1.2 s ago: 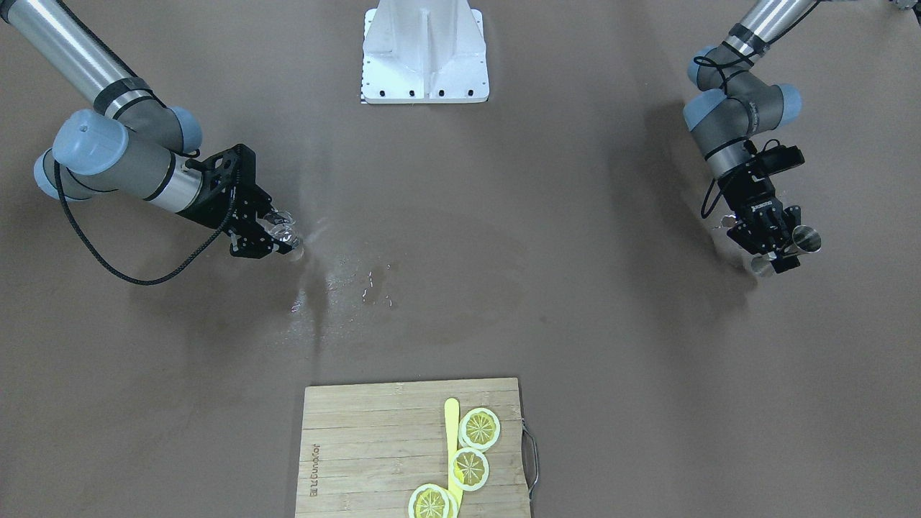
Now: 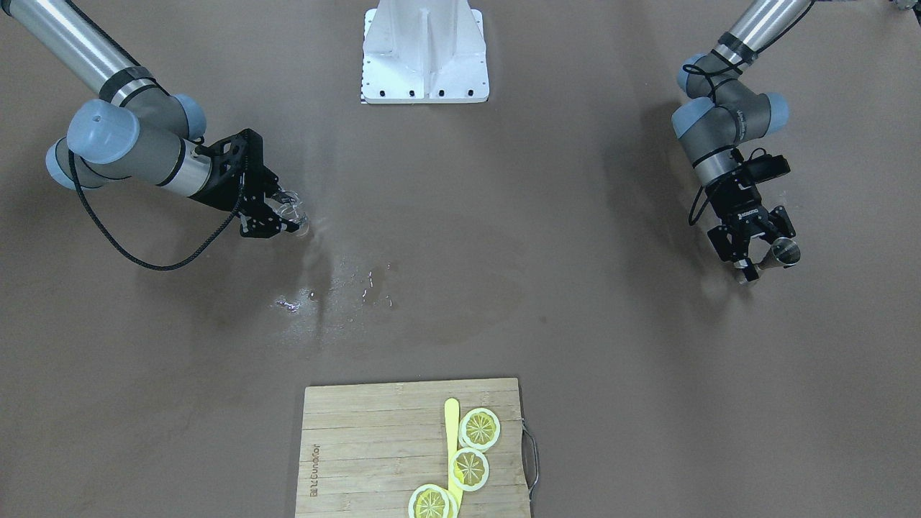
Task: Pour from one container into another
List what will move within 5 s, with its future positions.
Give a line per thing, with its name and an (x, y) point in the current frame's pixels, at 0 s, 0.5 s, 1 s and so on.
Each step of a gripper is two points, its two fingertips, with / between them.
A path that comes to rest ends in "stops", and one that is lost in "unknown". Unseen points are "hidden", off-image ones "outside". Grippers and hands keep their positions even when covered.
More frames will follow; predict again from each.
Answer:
robot's left gripper: (790, 270)/(758, 281) (797, 258)/(755, 273) (817, 240)/(774, 254) (822, 219)/(775, 233) (745, 218)/(693, 226) (681, 246)/(629, 247) (771, 276)/(720, 285) outside/(894, 275) outside outside outside
robot's right gripper: (297, 207)/(298, 230) (297, 201)/(298, 224) (297, 200)/(298, 223) (295, 192)/(297, 229) (298, 187)/(299, 229) (308, 177)/(310, 220) (306, 191)/(295, 241) (206, 264)/(159, 316) (75, 302)/outside outside outside

